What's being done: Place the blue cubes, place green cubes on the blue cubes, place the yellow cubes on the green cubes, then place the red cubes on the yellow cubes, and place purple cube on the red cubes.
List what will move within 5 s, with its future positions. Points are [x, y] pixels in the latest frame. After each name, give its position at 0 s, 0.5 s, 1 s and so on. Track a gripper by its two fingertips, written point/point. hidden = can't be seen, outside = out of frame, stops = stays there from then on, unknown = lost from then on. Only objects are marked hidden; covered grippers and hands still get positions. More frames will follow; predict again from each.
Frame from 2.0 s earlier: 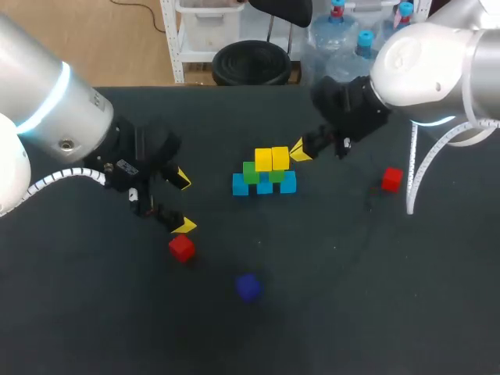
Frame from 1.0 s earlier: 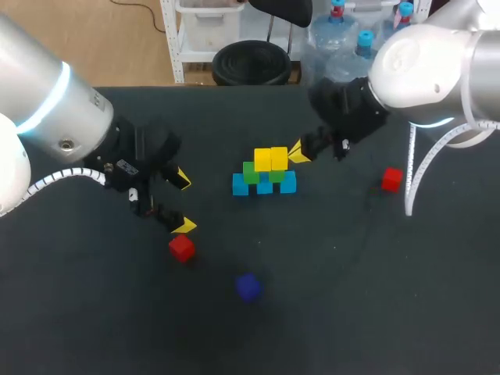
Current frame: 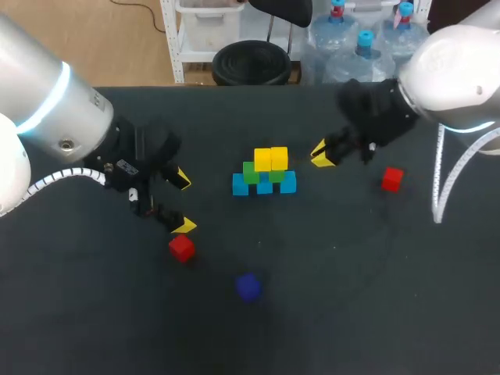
robot's left gripper: [186, 186]/[190, 226] [186, 186]/[190, 226] [186, 186]/[190, 226] [186, 186]/[190, 226] [159, 176]/[168, 216] [129, 164]/[150, 200] [119, 148]/[136, 182] [124, 140]/[141, 174] [125, 143]/[142, 176] [114, 153]/[132, 186] [114, 143]/[133, 174]
robot's right gripper: [316, 162]/[316, 158] [345, 167]/[350, 138] [375, 189]/[382, 154] [395, 189]/[398, 154] stops

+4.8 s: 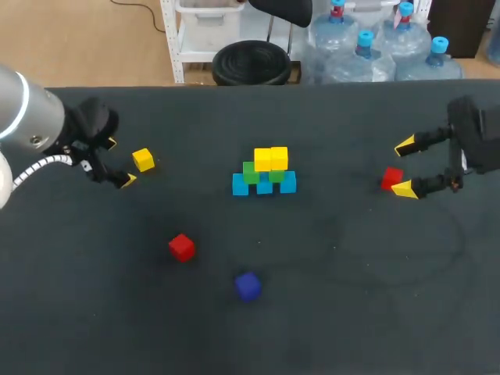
yellow cube: [143, 160] [143, 160] [143, 160] [143, 160] [147, 158] [159, 151] [179, 149] [199, 148] [212, 150] [224, 152] [232, 154]
robot's left gripper: [112, 146]/[130, 179] [120, 142]/[140, 171] [128, 143]/[148, 171] [135, 152]/[144, 166] [138, 152]/[145, 162] [152, 143]/[156, 153] [177, 133]/[180, 145] [193, 139]/[195, 151] [209, 139]/[210, 151] [221, 142]/[222, 154] [228, 145]/[228, 157]

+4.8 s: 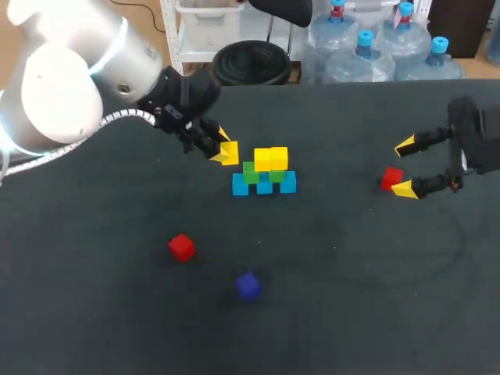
yellow cube: [230, 153] [235, 155] [238, 156] [242, 158] stops
robot's left gripper: [226, 144]/[226, 156] [232, 146]/[232, 157] [237, 149]/[237, 160] [239, 150]/[239, 161] stops

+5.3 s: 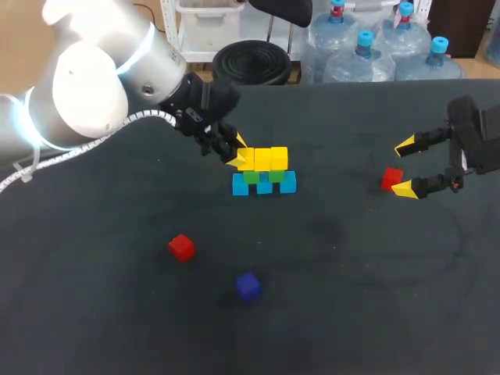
robot's left gripper: [243, 150]/[242, 161] [242, 147]/[242, 165] [237, 129]/[237, 162] [214, 131]/[214, 165] [186, 159]/[188, 196] [172, 180]/[152, 220] [184, 192]/[156, 227] [193, 208]/[161, 243] [194, 225]/[161, 259] [199, 229]/[166, 263] [191, 238]/[177, 251]

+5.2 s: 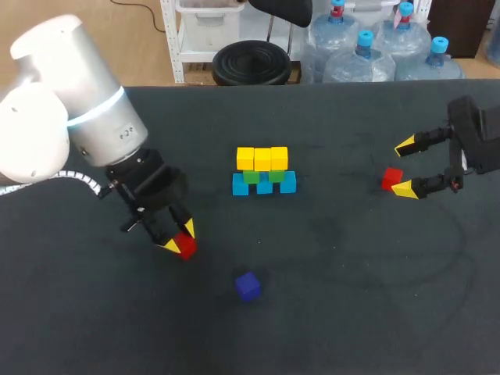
red cube: [184, 245] [186, 214] [190, 178] [202, 149] [224, 136] [244, 134] [252, 135] [254, 140] [253, 144] stops
robot's left gripper: [190, 238]/[179, 249] [190, 211]/[182, 223] [187, 164]/[182, 178] [204, 134]/[200, 148] [225, 125]/[223, 138] [246, 124]/[245, 136] [254, 125]/[253, 136] [256, 129]/[255, 141] [255, 135]/[254, 146] stops

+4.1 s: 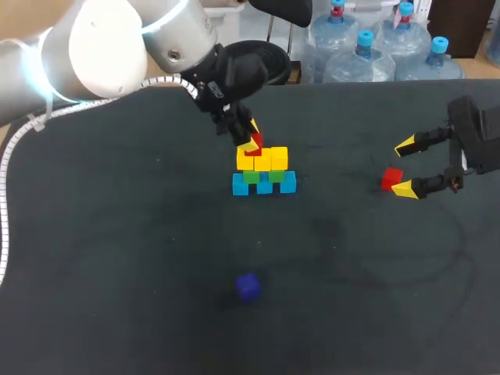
robot's left gripper: [254, 135]/[253, 146] [254, 137]/[253, 148] [255, 137]/[254, 148] [255, 137]/[254, 148] [255, 138]/[254, 149] [255, 138]/[254, 148] [255, 137]/[254, 150] [255, 126]/[253, 151] [231, 106]/[227, 141] [188, 111]/[186, 147] [165, 119]/[163, 157]

